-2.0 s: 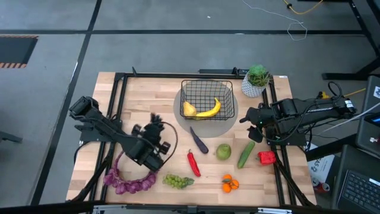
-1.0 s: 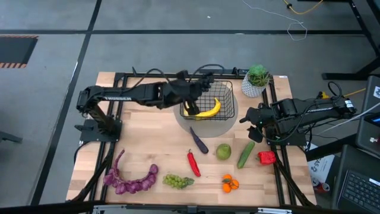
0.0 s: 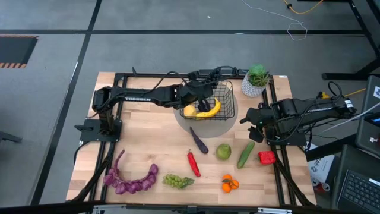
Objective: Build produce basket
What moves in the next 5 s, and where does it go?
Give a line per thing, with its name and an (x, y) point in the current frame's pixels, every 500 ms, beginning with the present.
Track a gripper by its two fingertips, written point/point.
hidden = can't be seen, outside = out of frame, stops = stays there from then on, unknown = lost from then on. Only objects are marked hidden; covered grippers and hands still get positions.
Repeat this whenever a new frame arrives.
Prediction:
dark grape bunch: (214, 80) (210, 83) (209, 85) (208, 86) (206, 90) (208, 100) (212, 104) stops
robot's left gripper: (209, 85)/(210, 86) (205, 86)/(205, 87) (206, 89)/(206, 90) (206, 86)/(207, 91) (206, 87)/(208, 93) (204, 87)/(211, 95) (204, 87)/(209, 96) (200, 100)/(204, 109) (196, 101)/(199, 112) (185, 143)/(187, 155) (187, 150)/(189, 162)
robot's right gripper: (248, 130)/(251, 121) (248, 130)/(251, 121) (248, 130)/(251, 121) (248, 130)/(251, 121) (248, 130)/(251, 121) (248, 130)/(251, 121) (248, 130)/(251, 121) (248, 130)/(251, 121) (248, 130)/(250, 121) (251, 132)/(254, 124) (237, 133)/(239, 124)

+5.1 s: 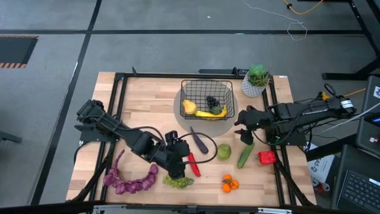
round green fruit: (223, 152) (223, 152) (223, 152) (223, 152) (223, 152) (222, 152) (217, 144) (214, 121) (210, 98) (206, 86) (201, 92)
robot's left gripper: (187, 149)/(190, 161) (187, 148)/(189, 161) (187, 148)/(189, 160) (187, 148)/(189, 160) (187, 148)/(189, 160) (187, 148)/(189, 160) (187, 148)/(189, 160) (187, 146)/(189, 158) (188, 141)/(191, 153) stops
robot's right gripper: (235, 132)/(237, 124) (227, 147)/(227, 138) (225, 151)/(224, 141) (224, 151)/(224, 142) (224, 148)/(224, 145) (223, 146)/(223, 146) (217, 140)/(217, 140) (221, 107)/(221, 107) (219, 89)/(219, 89) (211, 80)/(211, 80) (204, 86)/(204, 86)

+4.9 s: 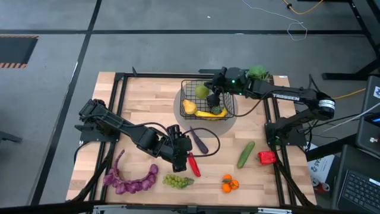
round green fruit: (202, 92) (196, 96) (193, 98) stops
red bell pepper: (267, 158) (267, 158) (267, 158) (267, 158) (267, 158) (267, 158) (267, 158) (267, 158) (267, 159) (256, 148) (240, 118)
robot's right gripper: (204, 85)/(204, 85) (205, 87)/(205, 86) (220, 94)/(222, 90) (244, 120)/(246, 116) (258, 150)/(259, 145) (259, 162)/(259, 158) (255, 161)/(255, 156) (257, 161)/(257, 156) (258, 161)/(258, 160) (249, 154)/(249, 153) (231, 122)/(231, 121)

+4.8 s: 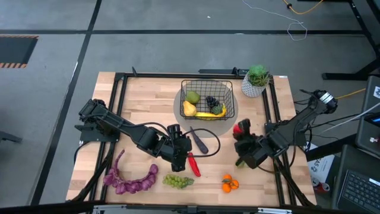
red bell pepper: (240, 130) (240, 102) (217, 103) (216, 98) (216, 94) (211, 98) (203, 107) stops
robot's left gripper: (188, 141)/(189, 153) (190, 135)/(191, 147) (191, 123)/(194, 134) (193, 115)/(197, 126) (195, 108)/(200, 119) stops
robot's right gripper: (234, 136)/(234, 135) (233, 108)/(233, 107) (214, 106)/(214, 105) (212, 100)/(212, 99) (213, 93)/(213, 91) (213, 93)/(214, 88) (214, 99)/(216, 90) (221, 115)/(220, 107) (245, 143)/(243, 135) (250, 150)/(249, 143) (248, 155)/(247, 147)

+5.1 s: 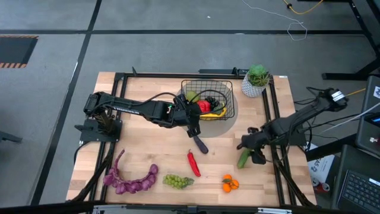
green cucumber: (246, 155) (245, 156) (245, 154) (246, 152) (246, 151) (243, 145) (235, 138) (232, 118) (236, 102) (227, 94) (218, 95)
robot's right gripper: (249, 156)/(247, 148) (249, 157)/(249, 149) (246, 156)/(246, 148) (247, 157)/(247, 149) (247, 155)/(247, 148) (246, 152)/(247, 148) (233, 140)/(234, 136) (230, 117)/(232, 113) (235, 102)/(239, 99) (219, 94)/(222, 89) (212, 98)/(214, 93)

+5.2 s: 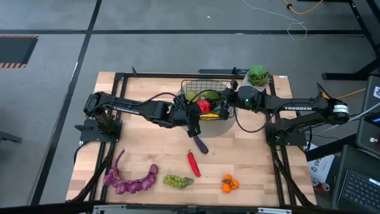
green cucumber: (217, 96) (216, 98) (215, 101) stops
robot's right gripper: (212, 98)/(214, 94) (212, 99)/(216, 88) (212, 101)/(217, 91) (218, 140)/(213, 128) (236, 162)/(229, 151) (243, 176)/(239, 163) (242, 183)/(238, 170) (242, 185)/(237, 172) (241, 185)/(235, 172) (238, 191)/(231, 178) (236, 187)/(230, 178)

